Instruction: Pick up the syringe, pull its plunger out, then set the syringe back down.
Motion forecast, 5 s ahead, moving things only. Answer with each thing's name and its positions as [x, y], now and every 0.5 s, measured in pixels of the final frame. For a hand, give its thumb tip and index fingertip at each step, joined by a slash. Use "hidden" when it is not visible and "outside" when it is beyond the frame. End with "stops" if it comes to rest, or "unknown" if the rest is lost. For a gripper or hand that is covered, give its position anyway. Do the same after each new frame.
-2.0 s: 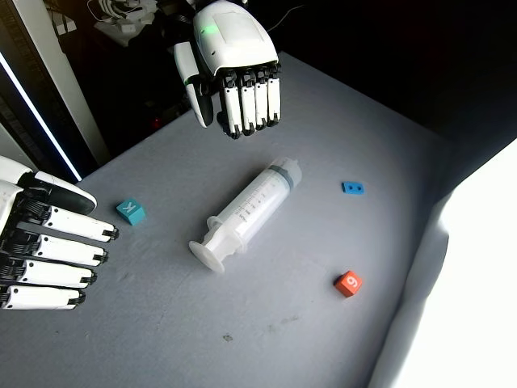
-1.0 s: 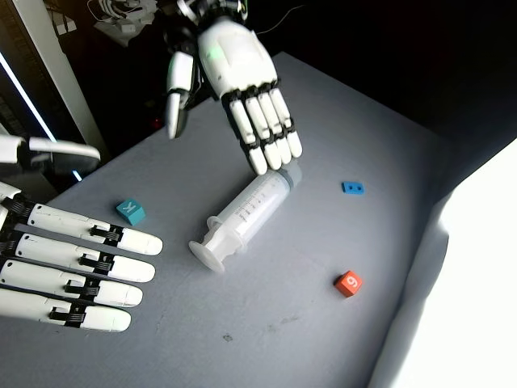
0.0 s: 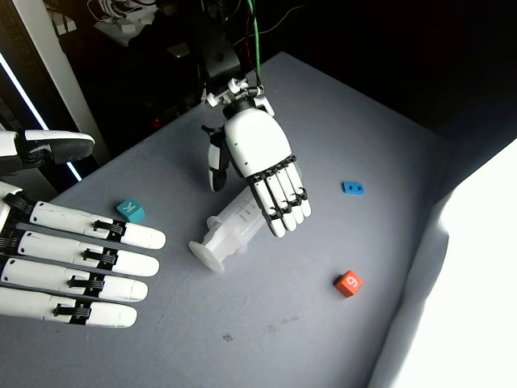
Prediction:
large clear plastic syringe: [246, 213] [246, 213] [244, 213] [239, 212] [233, 211] [235, 194] [232, 183] [231, 179] [233, 178] [223, 181] [208, 190]
left white robot hand: [94, 144]/[165, 240] [97, 146]/[170, 231] [101, 147]/[176, 222] [112, 145]/[187, 215] [122, 143]/[199, 209] [129, 153]/[211, 204] [138, 170]/[234, 206] [151, 192]/[254, 216] [164, 202]/[257, 221] [163, 211]/[237, 229] [142, 224]/[210, 240]
right white robot hand: [217, 191]/[280, 237] [226, 195]/[281, 238] [232, 199]/[280, 237] [227, 200]/[271, 231] [221, 201]/[263, 224] [221, 182]/[261, 209] [217, 168]/[257, 201] [218, 164]/[260, 200] [220, 163]/[263, 199] [212, 164]/[255, 201] [206, 164]/[248, 203]

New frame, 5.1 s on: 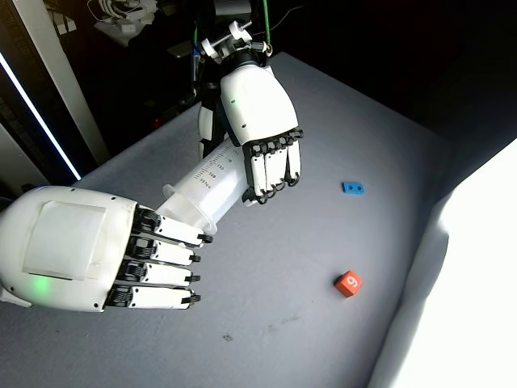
large clear plastic syringe: [205, 192] [183, 203] [161, 215] [152, 222] [196, 227] [197, 225] [198, 223] [204, 218] [214, 212] [209, 215] [206, 218]
left white robot hand: [137, 227]/[204, 242] [109, 238]/[174, 255] [77, 251]/[133, 277] [55, 260]/[108, 297] [78, 259]/[150, 314] [80, 247]/[154, 314] [81, 235]/[157, 313] [83, 228]/[160, 311] [84, 229]/[161, 308] stops
right white robot hand: [205, 164]/[246, 204] [198, 162]/[238, 205] [192, 162]/[232, 206] [196, 162]/[236, 205] [220, 160]/[264, 196] [221, 162]/[263, 197] [223, 164]/[261, 197] [225, 168]/[260, 196] [225, 172]/[260, 193] [219, 175]/[253, 196] [217, 176]/[253, 200]

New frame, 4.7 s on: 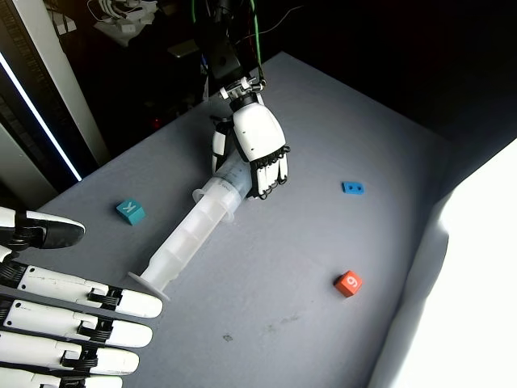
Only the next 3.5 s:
left white robot hand: [84, 231]/[162, 307] [86, 226]/[162, 306] [85, 230]/[161, 305] [84, 234]/[161, 303] [82, 231]/[162, 291] [82, 213]/[129, 258] [84, 221]/[77, 255] [83, 224]/[78, 249]
right white robot hand: [217, 176]/[251, 198] [217, 176]/[254, 201] [212, 174]/[266, 205] [208, 172]/[277, 208] [202, 166]/[279, 209] [196, 145]/[251, 174] [207, 130]/[238, 131] [221, 128]/[241, 129]

